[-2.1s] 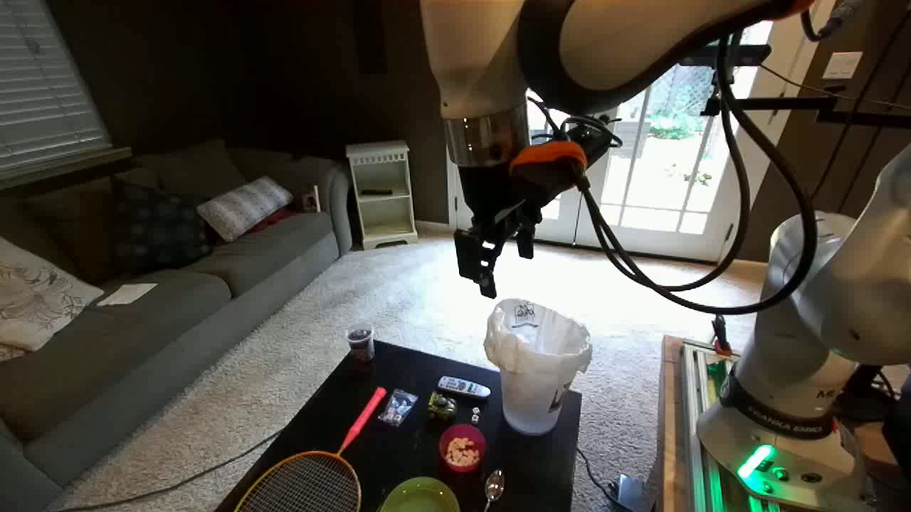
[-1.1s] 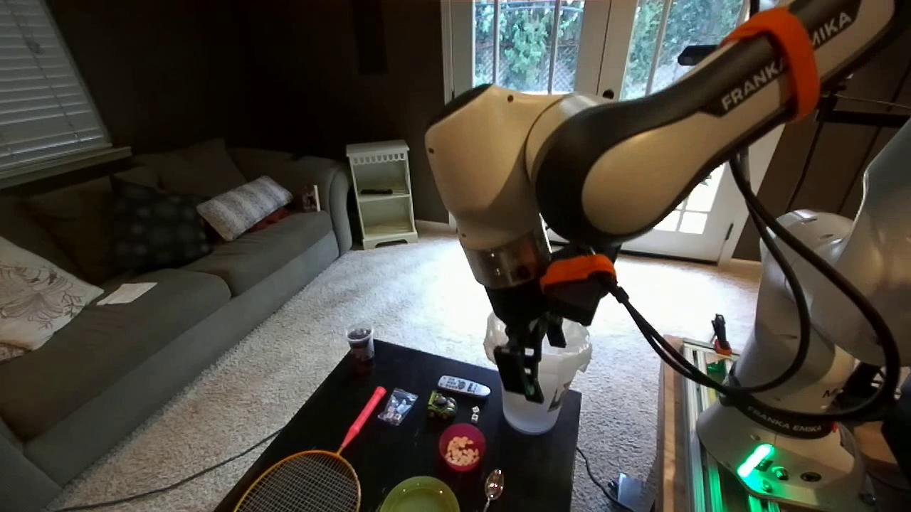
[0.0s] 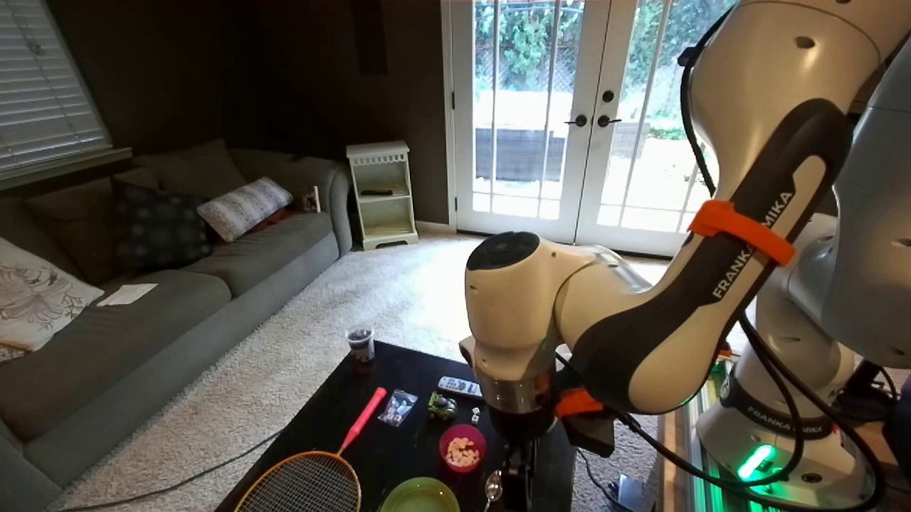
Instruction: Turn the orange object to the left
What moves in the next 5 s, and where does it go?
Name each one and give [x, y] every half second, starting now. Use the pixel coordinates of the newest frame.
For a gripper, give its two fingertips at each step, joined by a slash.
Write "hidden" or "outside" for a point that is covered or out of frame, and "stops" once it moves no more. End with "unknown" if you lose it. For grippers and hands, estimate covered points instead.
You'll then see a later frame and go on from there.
gripper: [529, 445]/[520, 504] [542, 475]/outside [548, 506]/outside outside outside outside outside outside outside outside outside

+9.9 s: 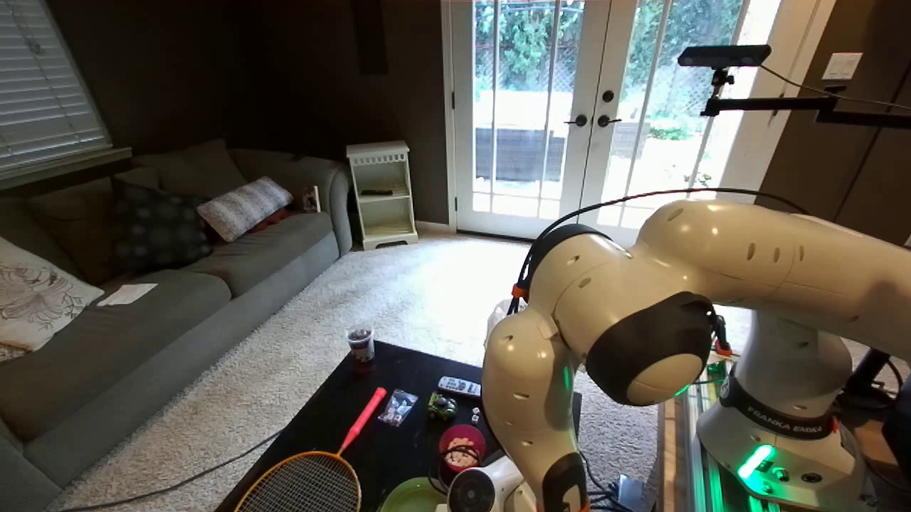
gripper: outside outside outside outside outside outside outside outside outside outside [473, 490]/outside

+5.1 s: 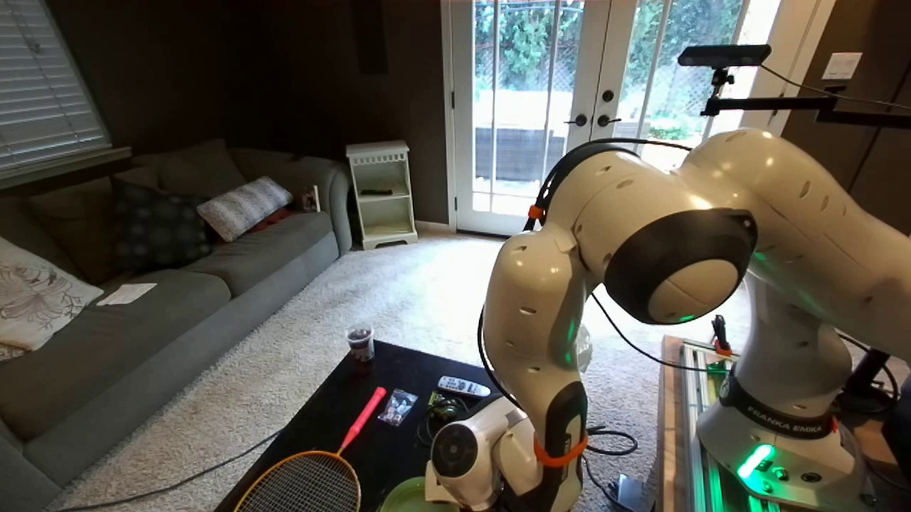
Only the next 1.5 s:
gripper: [475, 486]/outside [488, 486]/outside [512, 503]/outside outside

